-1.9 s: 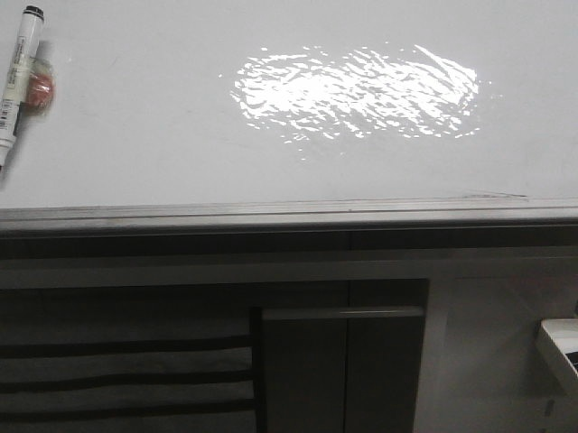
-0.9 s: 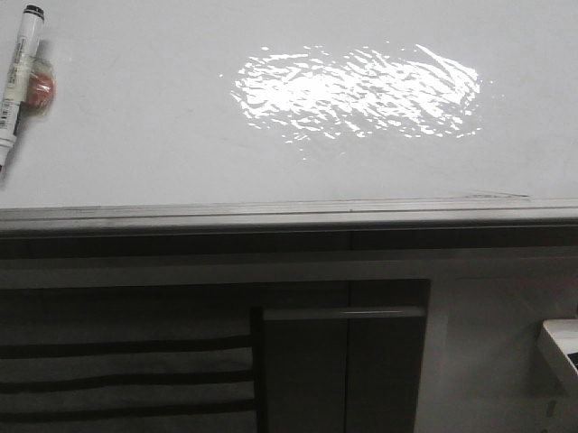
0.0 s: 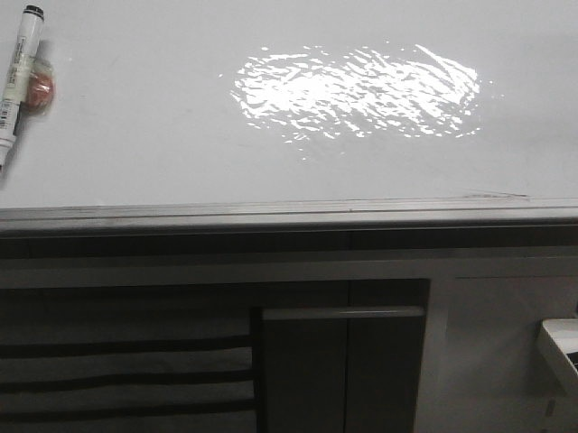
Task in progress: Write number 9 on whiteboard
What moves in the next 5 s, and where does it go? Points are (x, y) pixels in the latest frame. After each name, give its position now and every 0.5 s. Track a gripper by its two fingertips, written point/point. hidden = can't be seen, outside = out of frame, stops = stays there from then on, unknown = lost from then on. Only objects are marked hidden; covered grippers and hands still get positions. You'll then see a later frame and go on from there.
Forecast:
white marker with taped red magnet: (19, 88) (19, 88) (19, 88) (19, 88) (19, 88) (20, 88) (29, 85) (39, 82) (17, 43) (26, 13) (88, 4)
left gripper: outside outside outside outside outside (6, 99)/(1, 117) (30, 120)/(14, 114) (44, 132)/(22, 112) outside outside (31, 62)/(52, 40)

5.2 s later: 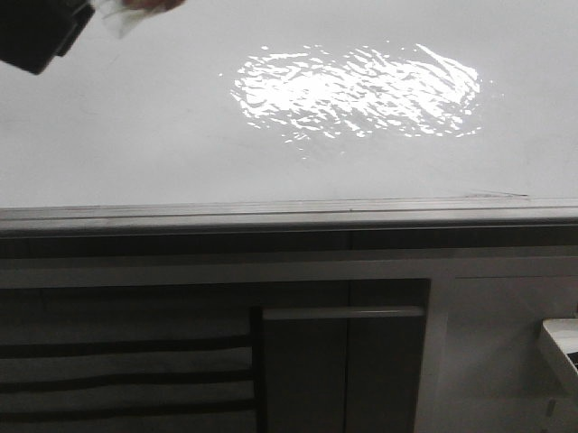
white marker with taped red magnet: (113, 2) (125, 4) (123, 4) (336, 14) (475, 69) (424, 44) (393, 69) (402, 64) (393, 107) (381, 7) (393, 8)
left gripper: (52, 56)/(78, 32) (69, 78)/(92, 51) (69, 78)/(92, 51) outside outside outside outside outside outside (145, 51)/(154, 7) (272, 81)/(269, 25)
right gripper: outside outside outside (379, 0)/(397, 4) (489, 63)/(520, 76) (432, 40)/(461, 51) (396, 64)/(424, 72) (408, 57)/(436, 66) (409, 102)/(437, 108) (438, 0)/(461, 4) (449, 0)/(471, 6)

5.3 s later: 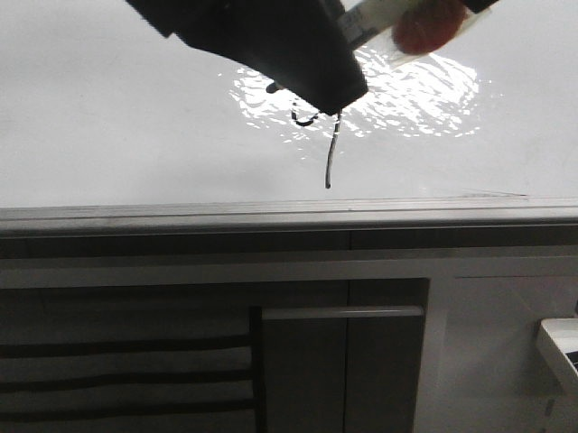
white marker with taped red magnet: (399, 9) (338, 6) (276, 2) (125, 36) (26, 72) (29, 89) stops
left gripper: (349, 99)/(338, 36) (295, 79)/(286, 28) (242, 58)/(234, 20) (110, 93)/(114, 45) (30, 130)/(43, 71) (51, 135)/(57, 76) outside outside outside outside outside

